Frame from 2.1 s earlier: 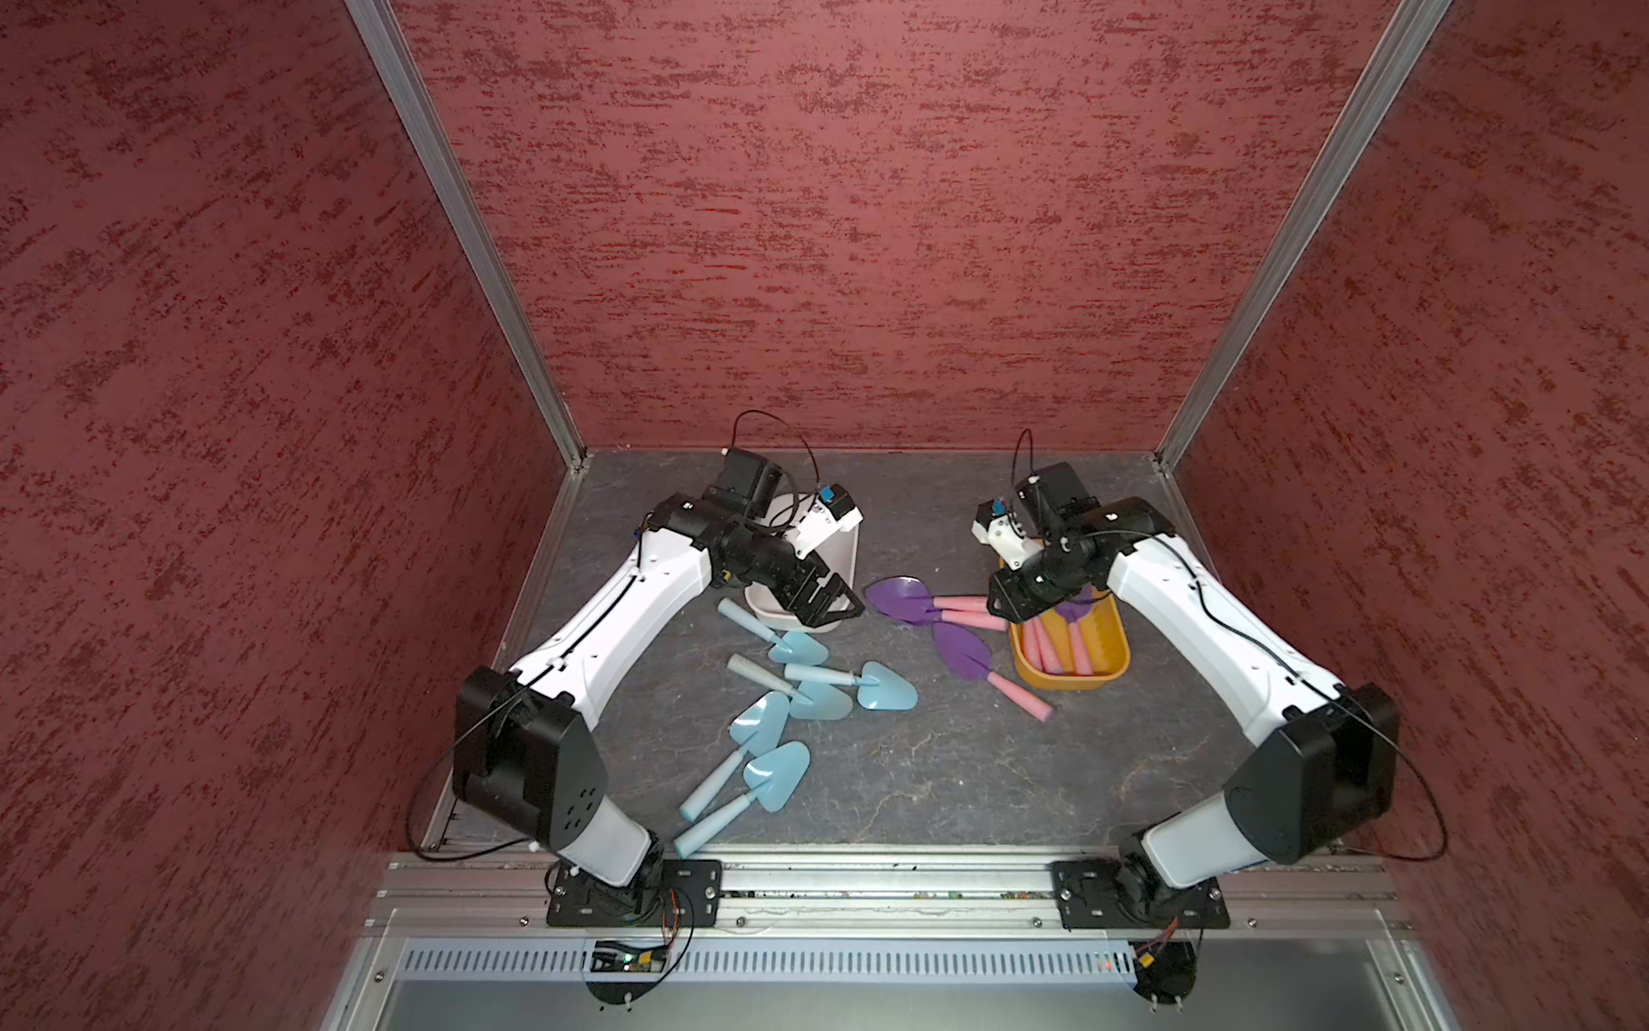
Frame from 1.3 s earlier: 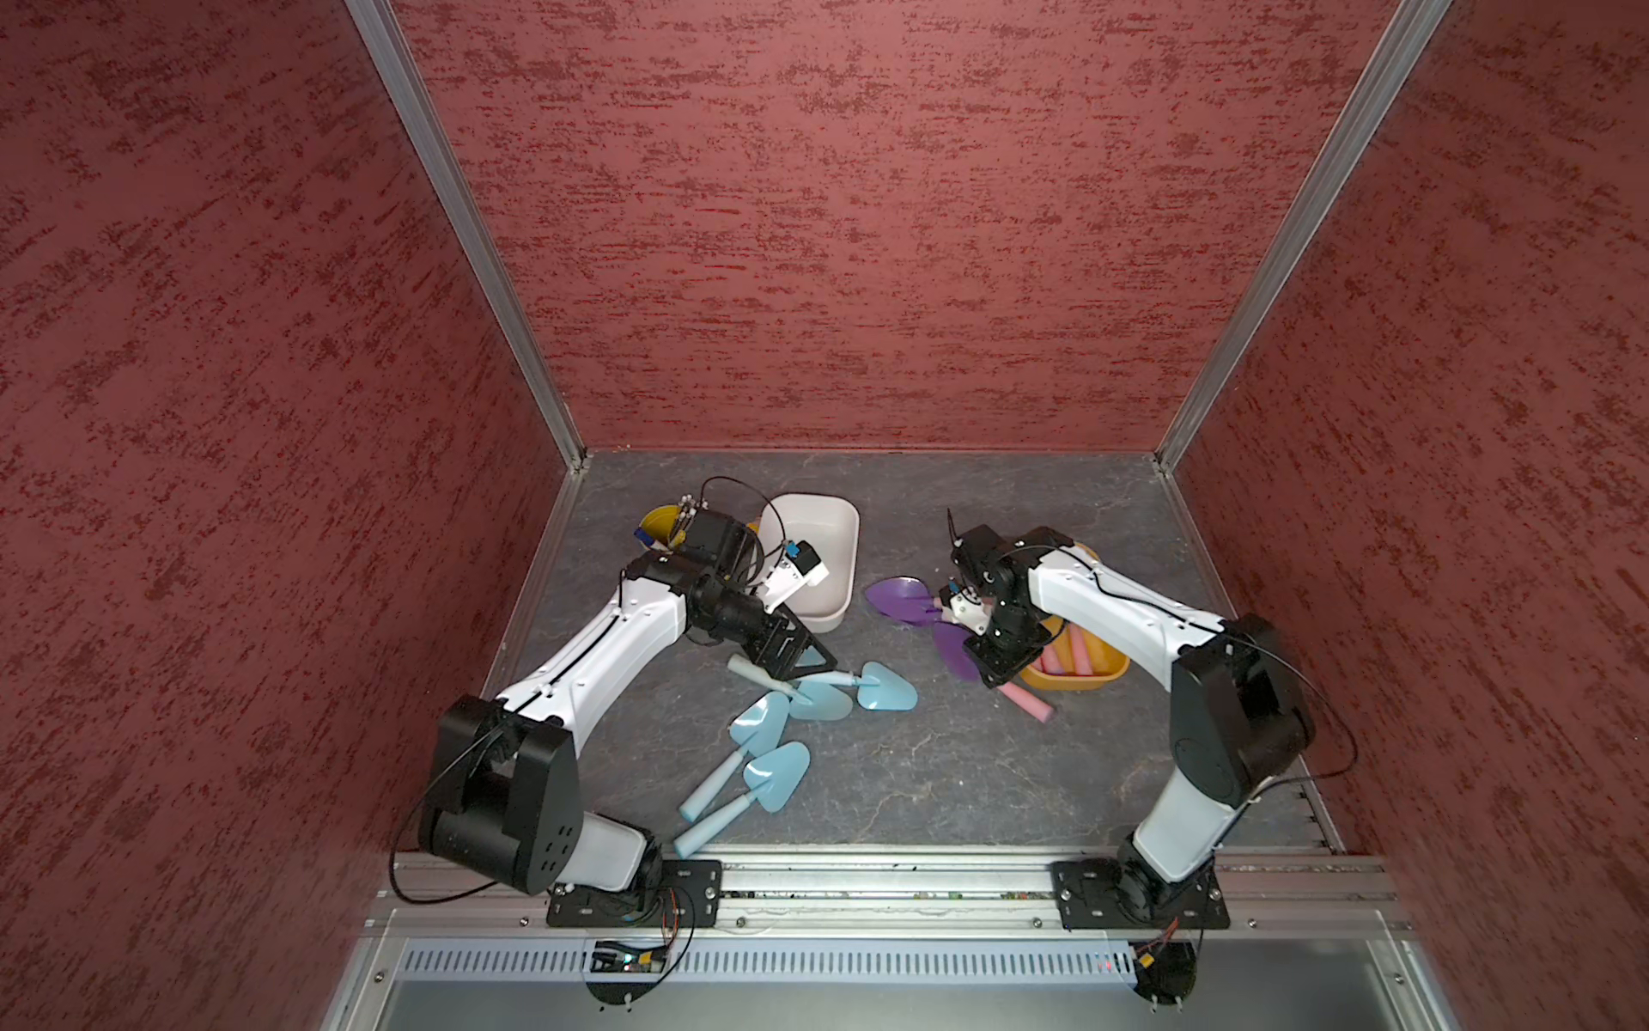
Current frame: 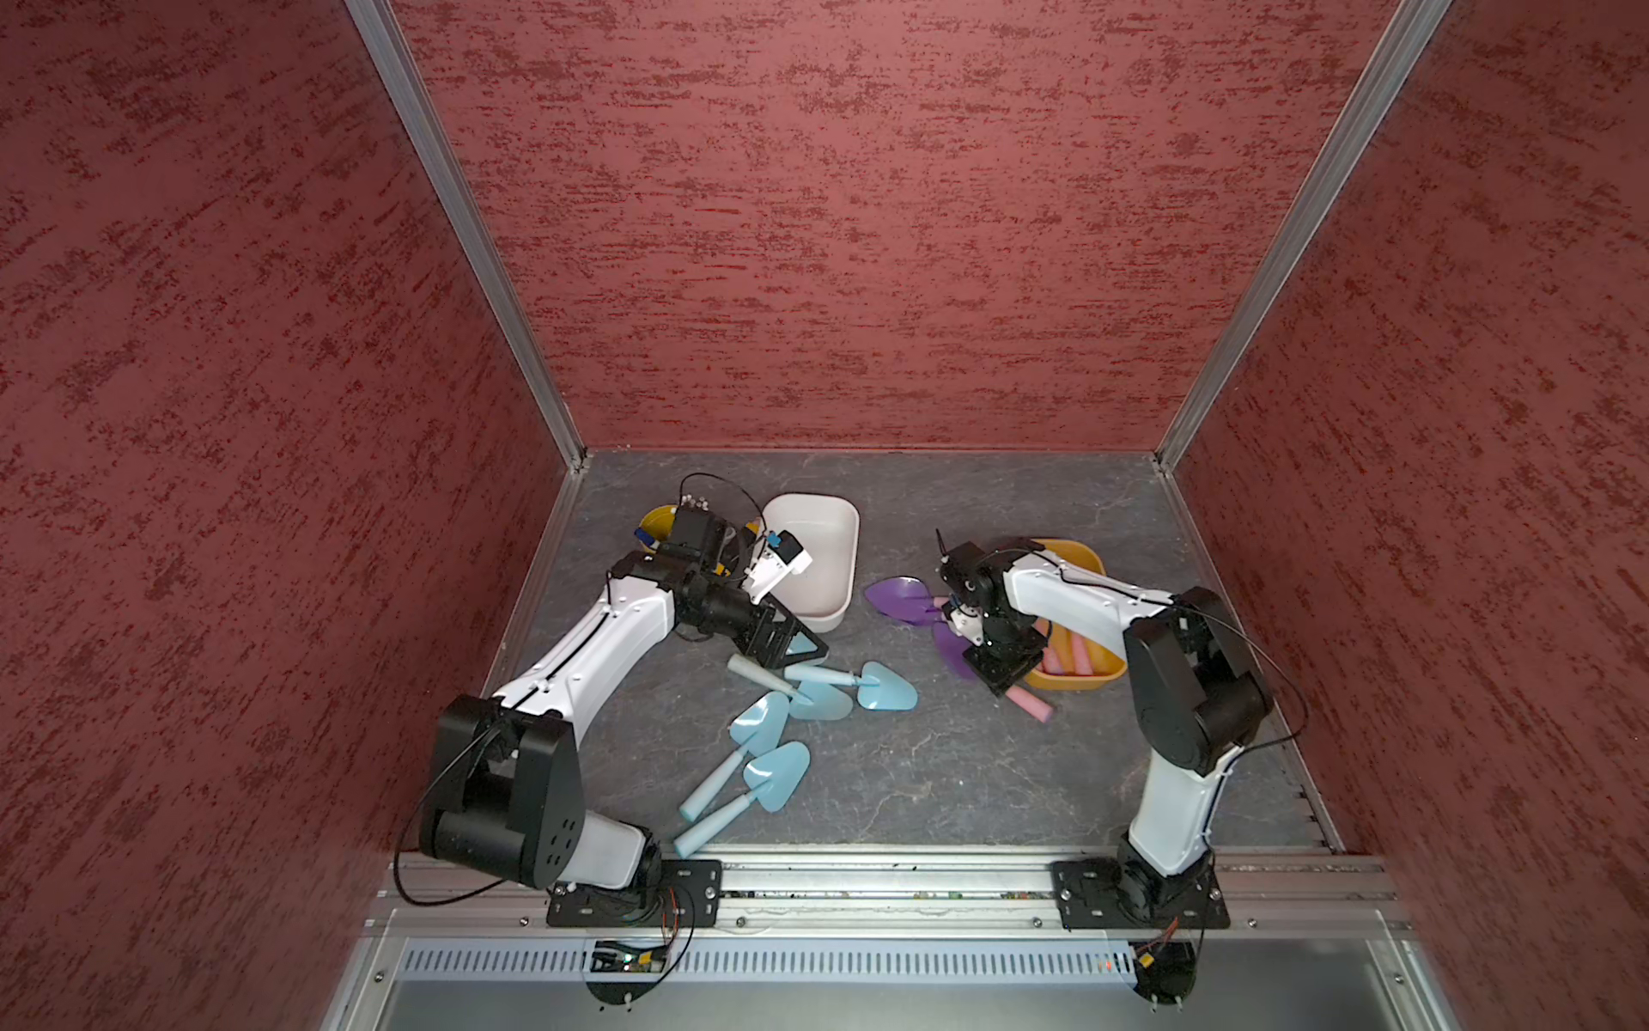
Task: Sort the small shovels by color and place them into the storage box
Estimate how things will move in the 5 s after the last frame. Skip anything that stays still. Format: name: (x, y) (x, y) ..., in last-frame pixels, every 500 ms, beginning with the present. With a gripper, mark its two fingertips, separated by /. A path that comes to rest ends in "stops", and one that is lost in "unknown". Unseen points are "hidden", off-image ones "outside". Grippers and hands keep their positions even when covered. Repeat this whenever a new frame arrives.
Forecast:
purple pointed shovel with pink handle: (987, 670) (987, 673) (986, 671) (985, 668) (983, 648) (980, 615) (1035, 584) (1060, 592) (1072, 607) stops
robot's left gripper: (796, 623)/(824, 651) (797, 622)/(825, 649) (797, 622)/(825, 648) (798, 621)/(826, 647) (798, 619)/(827, 645) (822, 590)/(852, 615) (882, 545)/(915, 572) (905, 550)/(941, 575) stops
robot's right gripper: (1000, 694)/(1018, 679) (1002, 705)/(1018, 692) (998, 704)/(1010, 695) (998, 701)/(1009, 692) (993, 688)/(1004, 680) (988, 649)/(999, 641) (1040, 615)/(1053, 610) (1065, 613)/(1079, 611) (1074, 628)/(1088, 627) stops

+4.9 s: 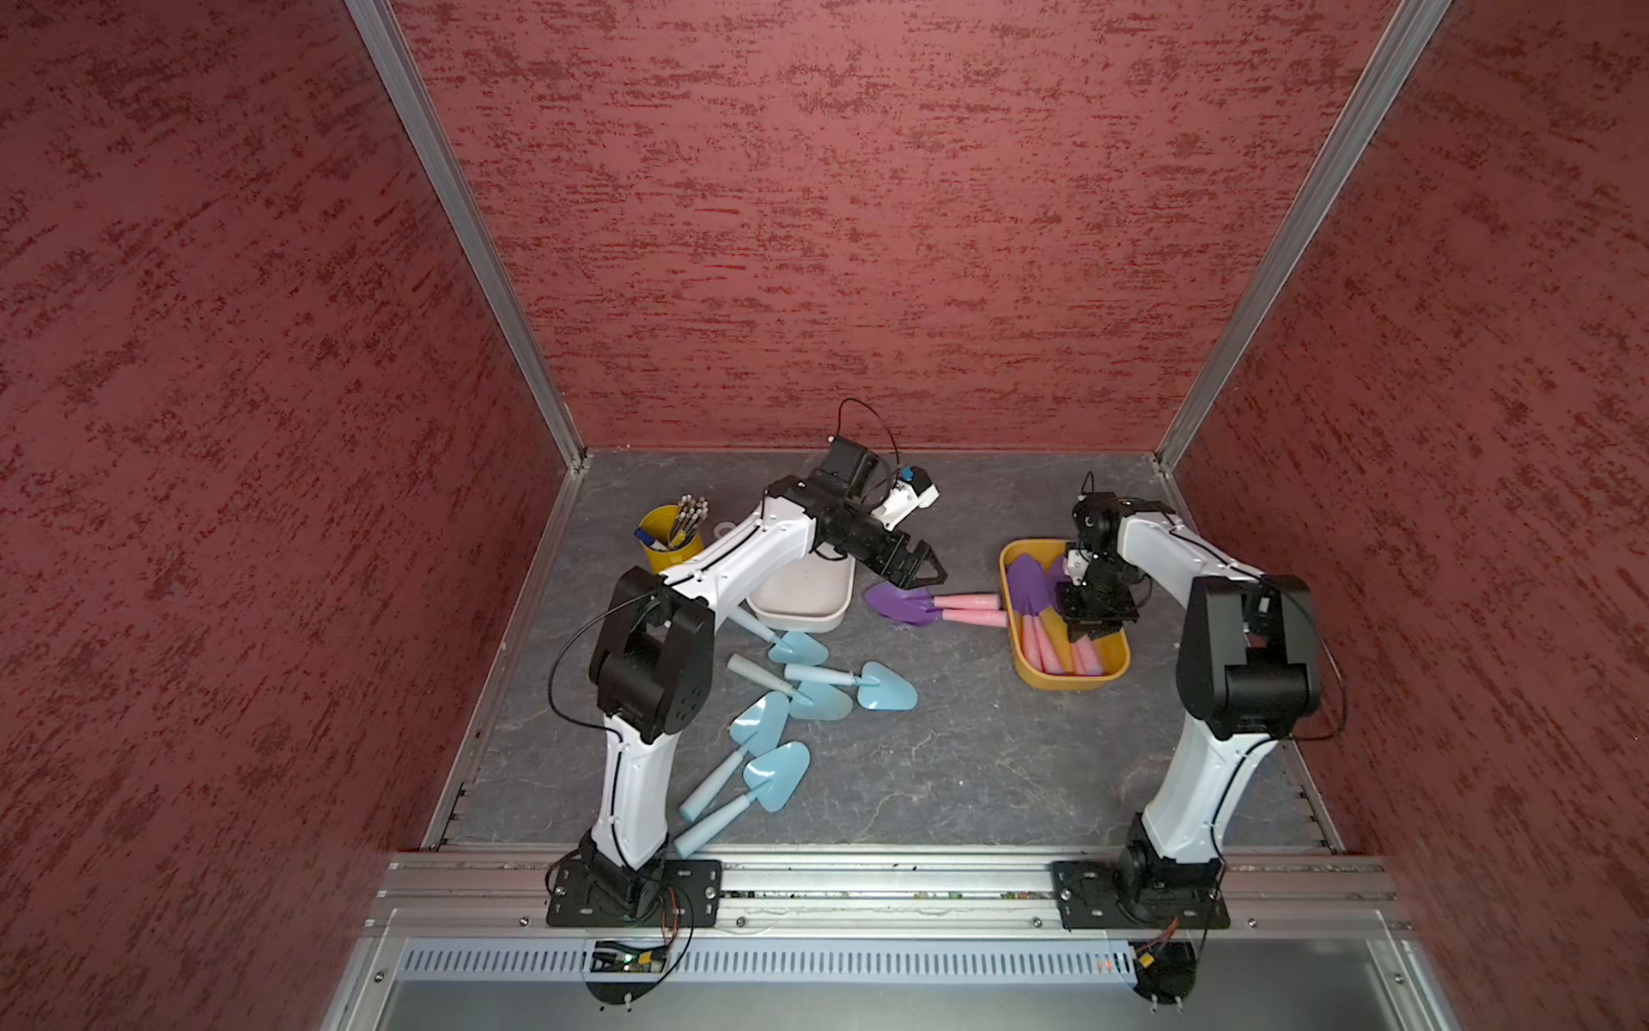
robot's left gripper: (907, 555)/(944, 579) (908, 555)/(944, 579) (911, 557)/(947, 581) (911, 557)/(947, 581) (910, 558)/(946, 583) (899, 540)/(933, 574) (831, 551)/(864, 588) (775, 570)/(810, 600) stops
robot's right gripper: (1076, 638)/(1089, 638) (1077, 639)/(1091, 639) (1078, 638)/(1094, 638) (1074, 637)/(1097, 637) (1079, 621)/(1107, 621) (1072, 585)/(1101, 582) (1026, 576)/(1049, 564) (959, 577)/(974, 561) (943, 591)/(955, 575) (936, 601)/(947, 586) (939, 607)/(950, 593)

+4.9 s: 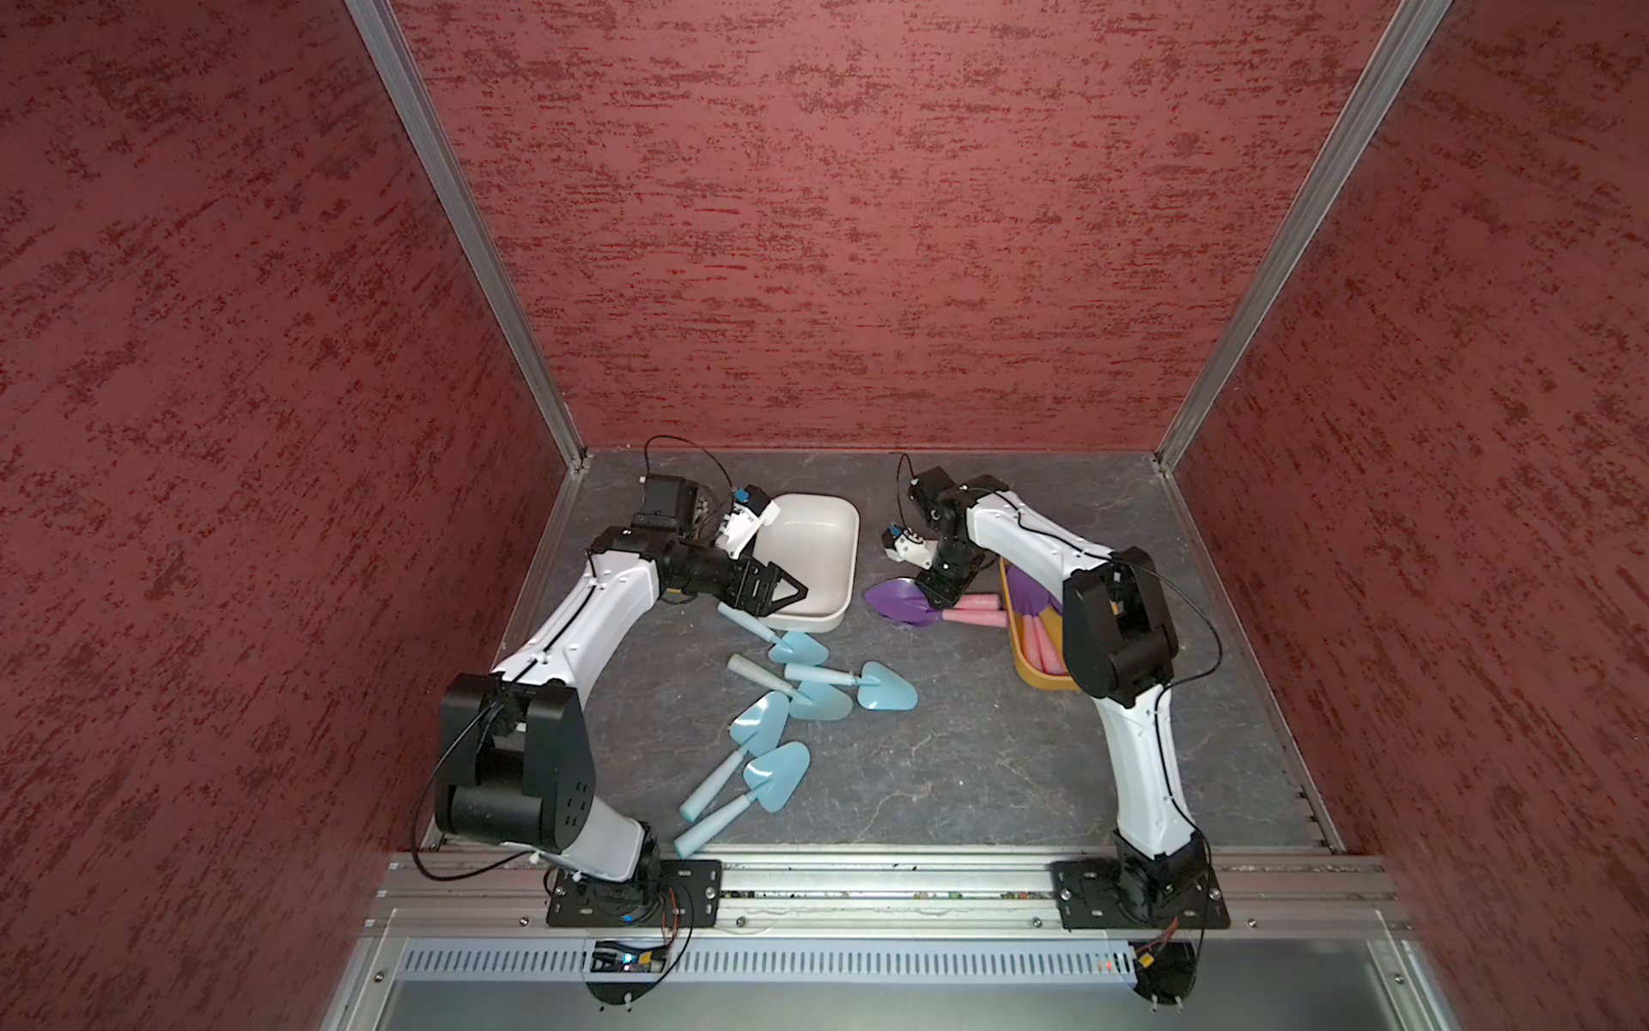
purple pointed shovel with pink handle: (928, 598) (930, 598) (935, 601) (935, 601) (941, 583) (947, 565) (979, 567) (1012, 589) (1038, 607) stops
robot's left gripper: (768, 573)/(804, 593) (767, 573)/(804, 593) (767, 573)/(804, 593) (767, 573)/(804, 593) (768, 574)/(804, 593) (772, 575)/(809, 595) (835, 520)/(870, 546) (891, 532)/(929, 557) (884, 548)/(922, 572) stops
robot's right gripper: (938, 605)/(948, 591) (942, 608)/(950, 596) (943, 610)/(948, 603) (943, 607)/(948, 601) (947, 595)/(952, 588) (950, 581)/(957, 575) (1019, 561)/(1028, 557) (1054, 602)/(1064, 602) (1037, 612)/(1046, 613) stops

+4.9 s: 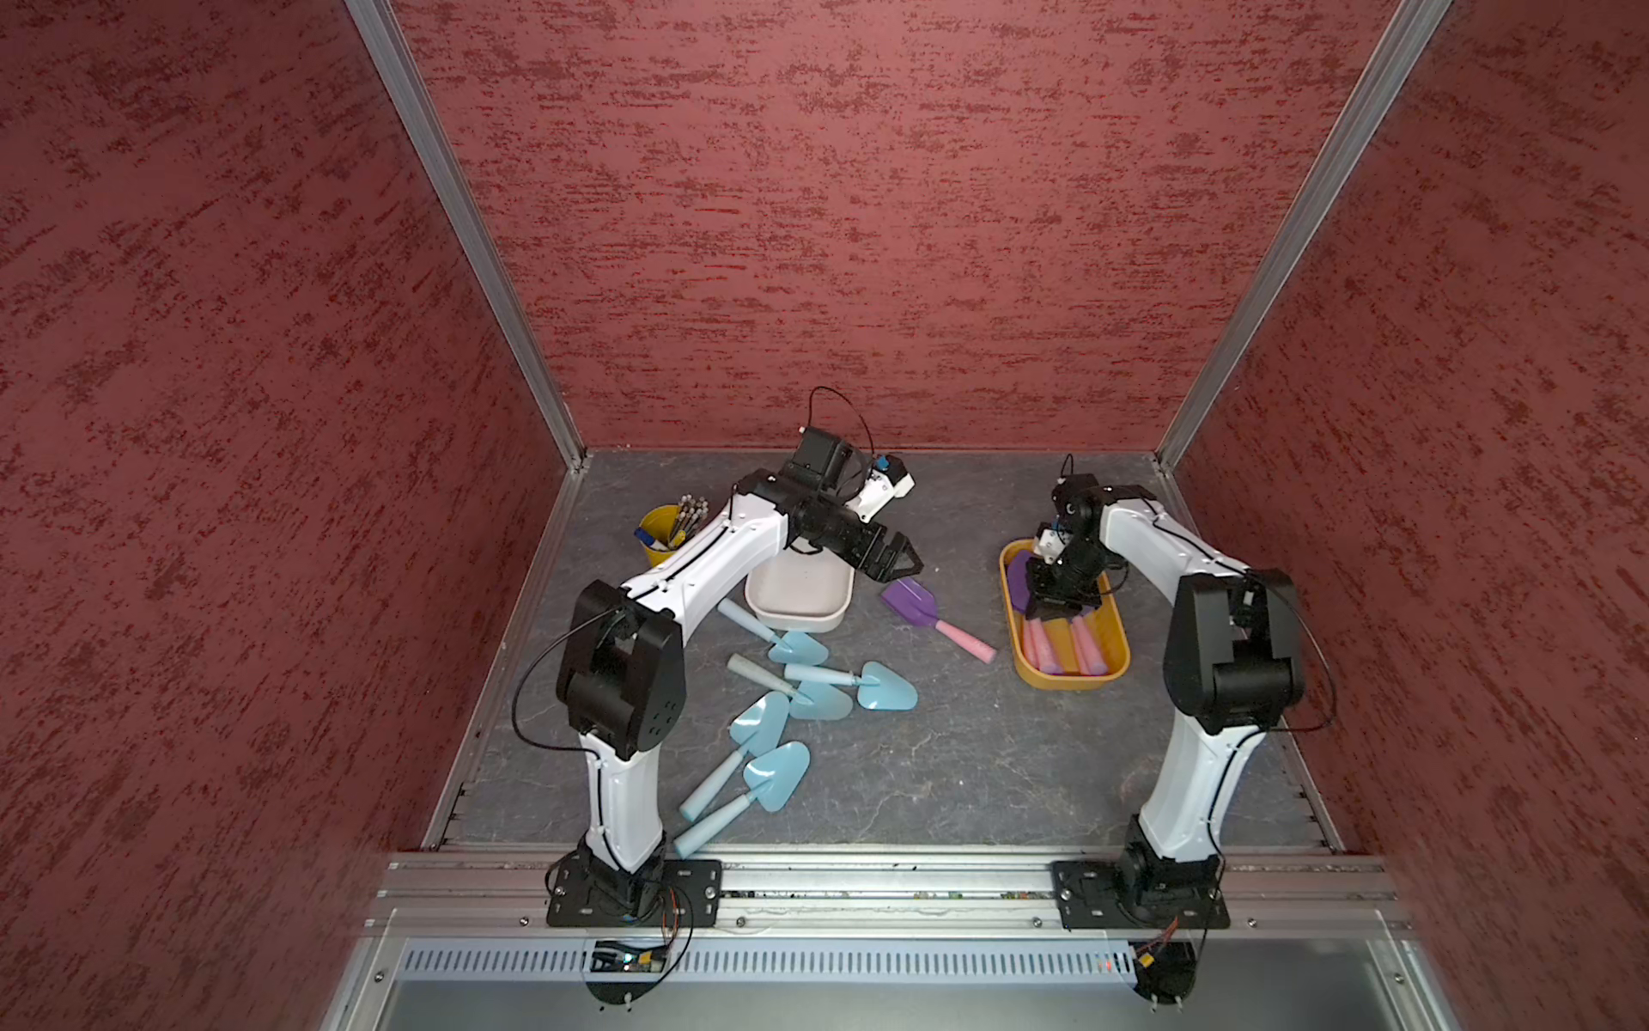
robot's left gripper: (880, 543)/(919, 568) (879, 545)/(918, 570) (879, 544)/(917, 570) (879, 543)/(917, 570) (877, 544)/(916, 571) (853, 539)/(892, 567) (800, 551)/(838, 579) (781, 588)/(816, 616) (791, 591)/(826, 610) stops
robot's right gripper: (1030, 616)/(1039, 618) (1025, 616)/(1035, 618) (1023, 616)/(1033, 618) (1018, 615)/(1035, 618) (1023, 603)/(1044, 607) (1034, 572)/(1056, 574) (985, 571)/(1005, 565) (949, 605)/(965, 593) (942, 612)/(956, 599) (950, 629)/(963, 618) (950, 634)/(962, 624)

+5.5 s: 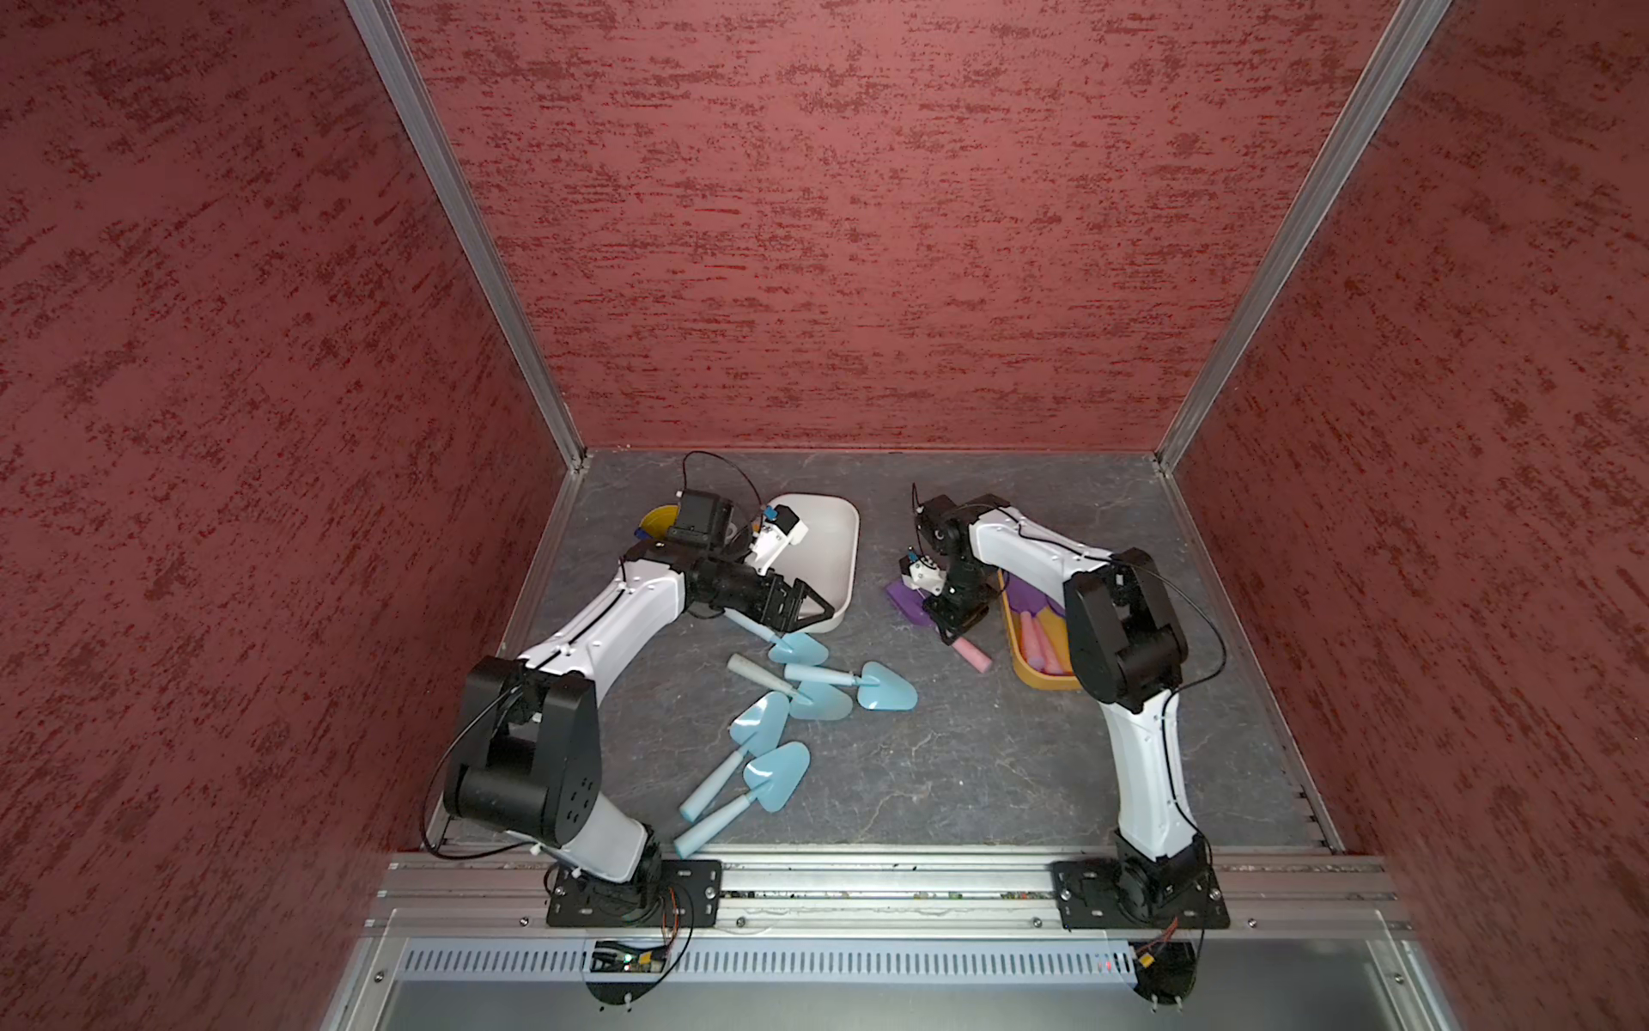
purple square shovel with pink handle: (935, 624) (939, 604) (946, 589) (965, 577) (1014, 575) (1054, 589) (1072, 605) (1077, 610) stops
robot's left gripper: (796, 597)/(832, 613) (800, 598)/(834, 615) (803, 583)/(838, 602) (818, 559)/(854, 582) (874, 539)/(909, 568) (916, 547)/(949, 576) stops
robot's right gripper: (951, 640)/(958, 634) (952, 635)/(961, 629) (956, 607)/(964, 601) (974, 596)/(984, 590) (1022, 585)/(1032, 582) (1064, 610)/(1076, 609) (1076, 623)/(1088, 623) stops

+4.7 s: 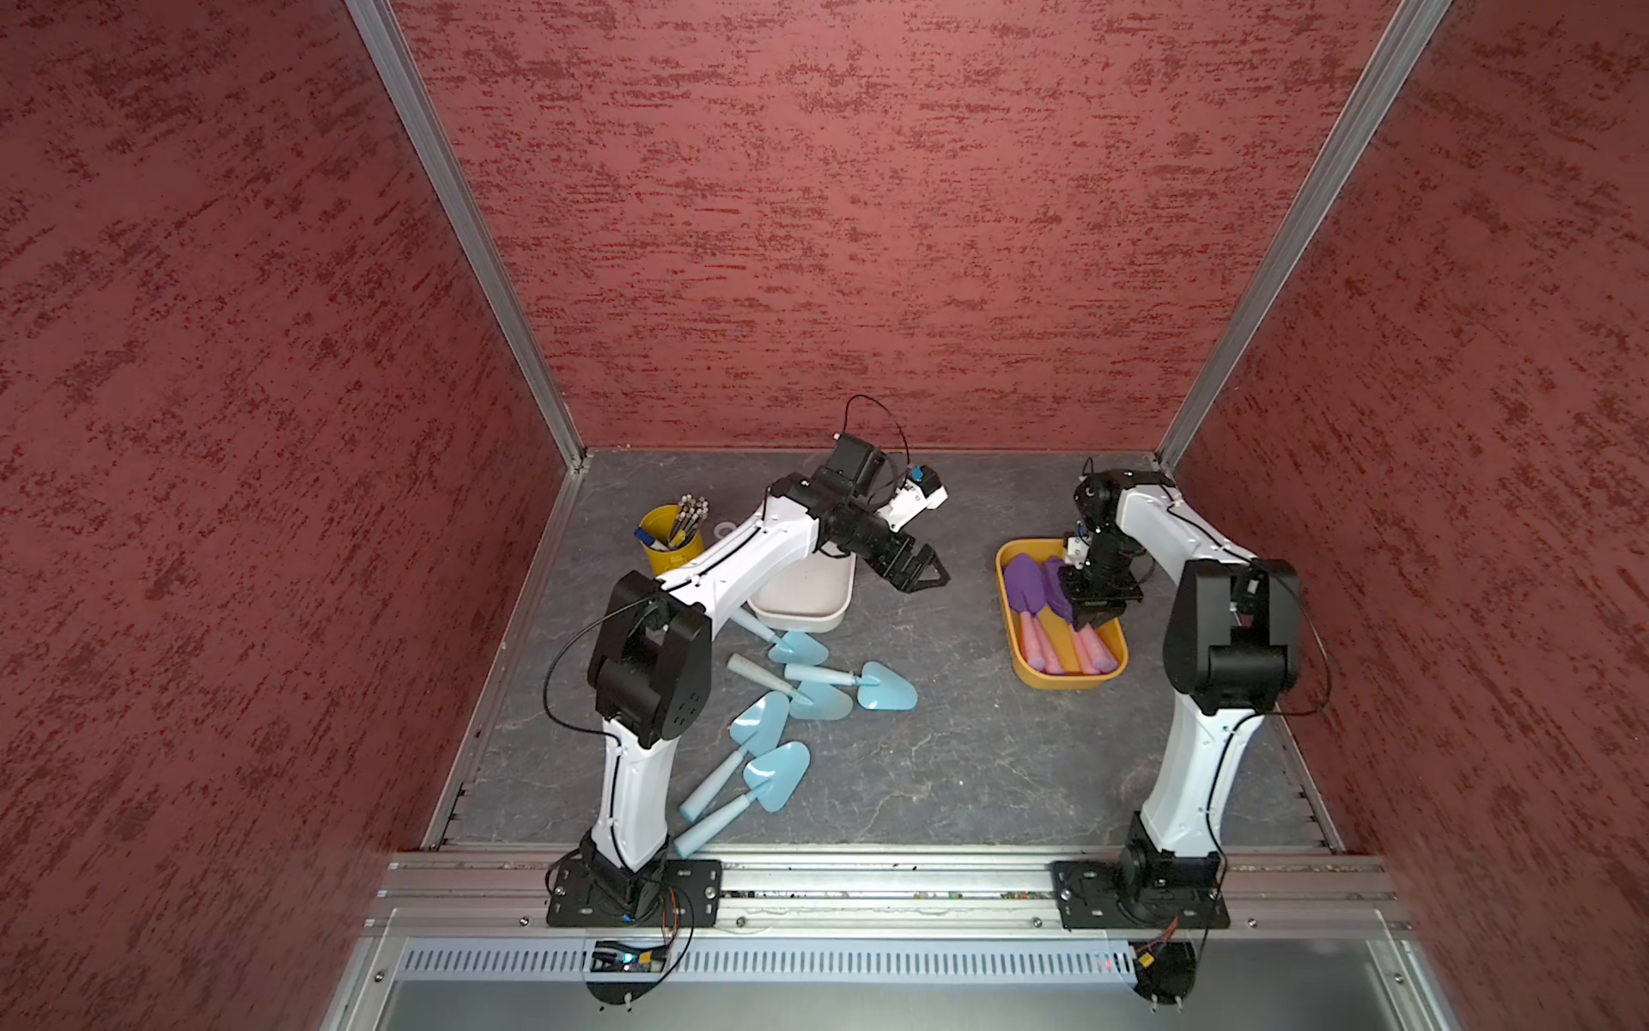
robot's left gripper: (911, 550)/(946, 581) (909, 553)/(944, 584) (909, 554)/(944, 584) (908, 555)/(943, 586) (881, 538)/(918, 567) (812, 552)/(849, 585) (745, 624)/(780, 674) (715, 724)/(739, 765) (718, 753)/(736, 789) stops
robot's right gripper: (1083, 629)/(1094, 628) (1086, 623)/(1099, 622) (1086, 623)/(1107, 622) (1085, 616)/(1108, 614) (1060, 581)/(1083, 579) (961, 578)/(981, 572) (908, 579)/(928, 574) (900, 581)/(920, 577) (901, 597)/(921, 593) stops

